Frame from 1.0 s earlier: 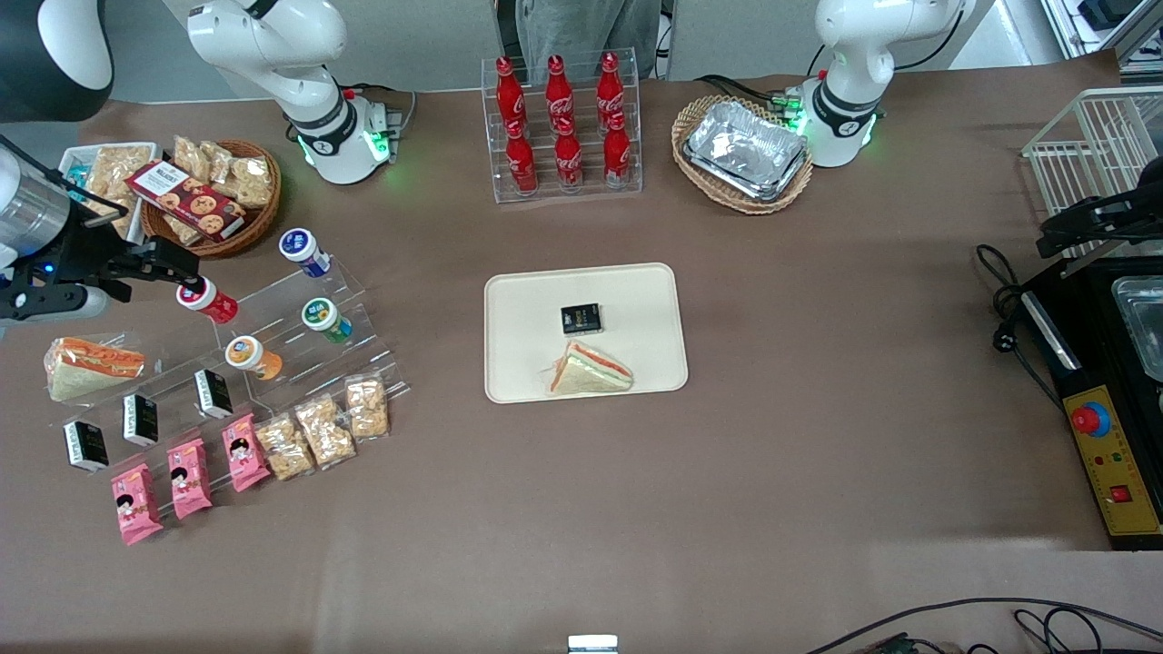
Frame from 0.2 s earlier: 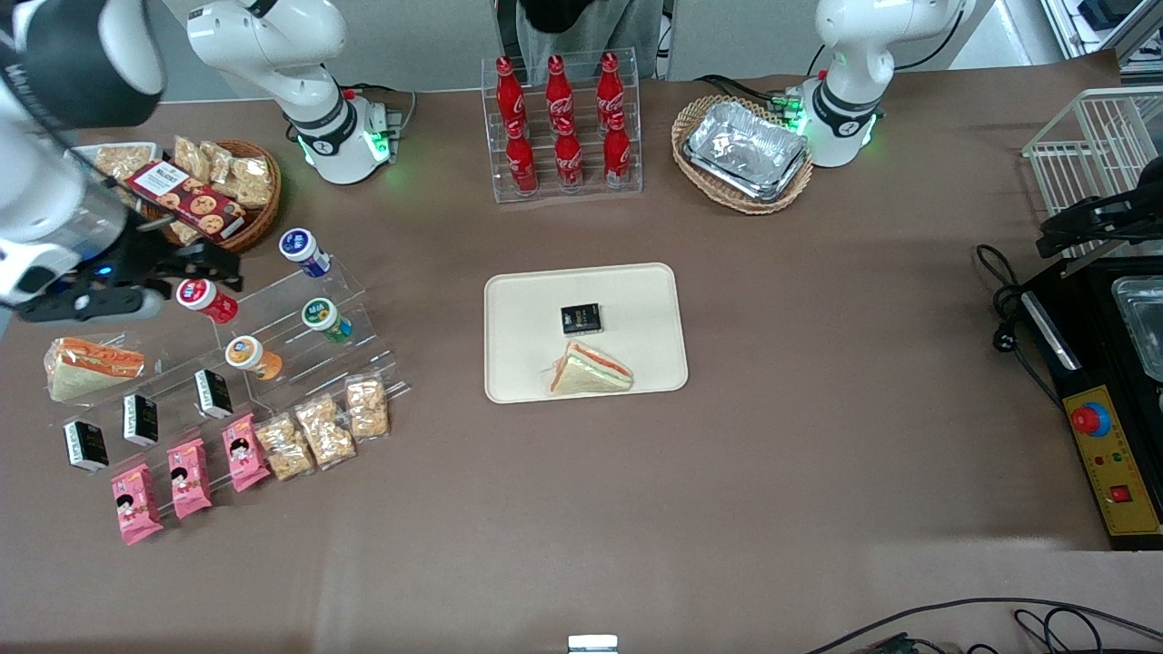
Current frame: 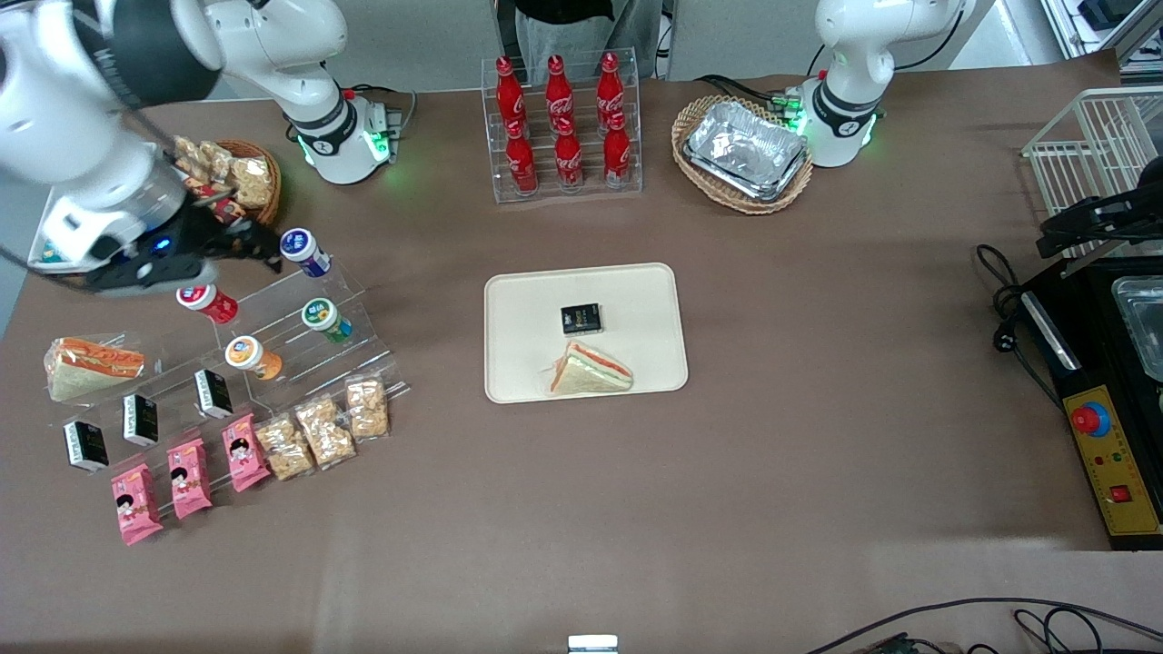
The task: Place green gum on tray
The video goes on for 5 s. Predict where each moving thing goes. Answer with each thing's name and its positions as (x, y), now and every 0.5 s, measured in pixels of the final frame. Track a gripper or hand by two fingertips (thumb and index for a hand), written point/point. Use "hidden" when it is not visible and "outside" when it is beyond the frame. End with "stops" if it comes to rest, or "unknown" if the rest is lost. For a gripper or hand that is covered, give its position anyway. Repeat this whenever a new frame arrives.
green gum bottle with white lid: (327, 320) (327, 320) (327, 320) (327, 320) (327, 320) (327, 320) (313, 304) (294, 283) (298, 260) (444, 243) (520, 290)
human hand on the left: outside (567, 35)/(557, 52) (533, 36)/(524, 50) (475, 28)/(469, 36) (490, 33)/(481, 44) (492, 33)/(486, 47) (493, 35)/(488, 50) stops
gripper: (217, 276)/(279, 267) (237, 256)/(295, 247) (247, 280)/(304, 272) (279, 320)/(331, 312) (295, 328)/(345, 318) (305, 325)/(347, 316) (313, 326)/(342, 319) (287, 314)/(319, 305) (271, 254)/(308, 246) (426, 230)/(462, 226) (505, 285)/(536, 283)

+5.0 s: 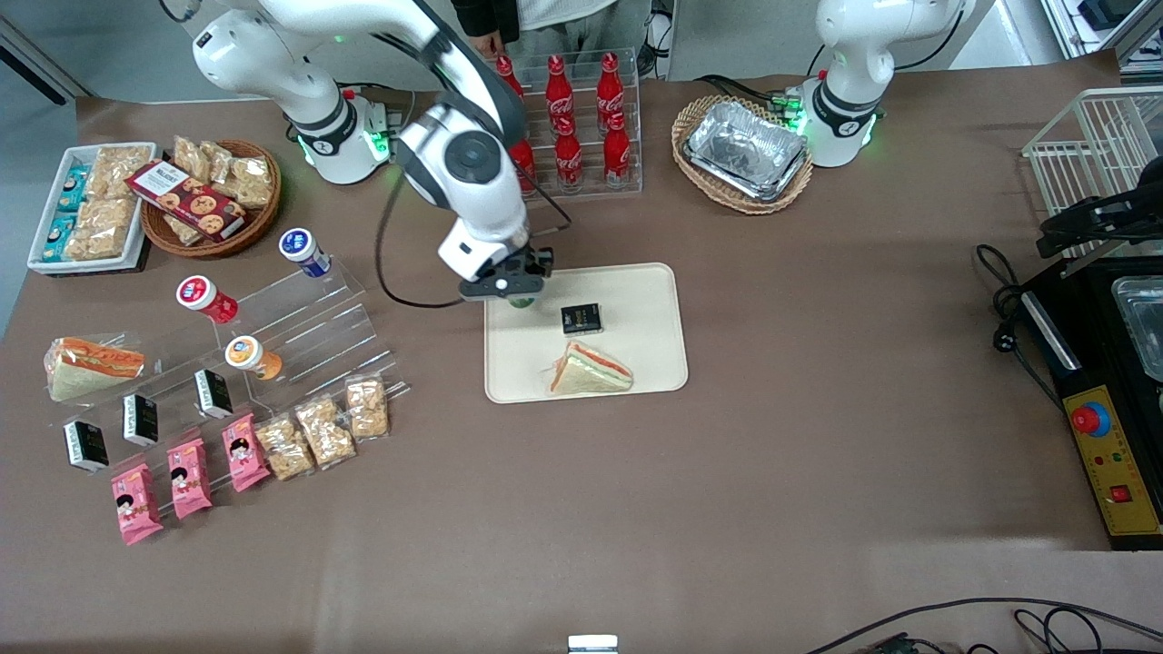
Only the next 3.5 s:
human hand on the left: (498, 42)/(492, 56) (495, 42)/(489, 56) (494, 42)/(489, 56) (492, 36)/(488, 51) (489, 29)/(487, 44) (486, 23)/(485, 37) (483, 26)/(483, 41) (517, 11)/(525, 19)
human hand on the right: outside outside outside outside outside (638, 4)/(634, 13) (629, 13)/(625, 25) (554, 7)/(545, 15)
gripper: (506, 285)/(536, 283) (515, 305)/(543, 304) (507, 305)/(544, 303) (502, 304)/(547, 302) (493, 294)/(541, 292) (364, 288)/(425, 283) (164, 305)/(231, 302) (41, 253)/(111, 253)

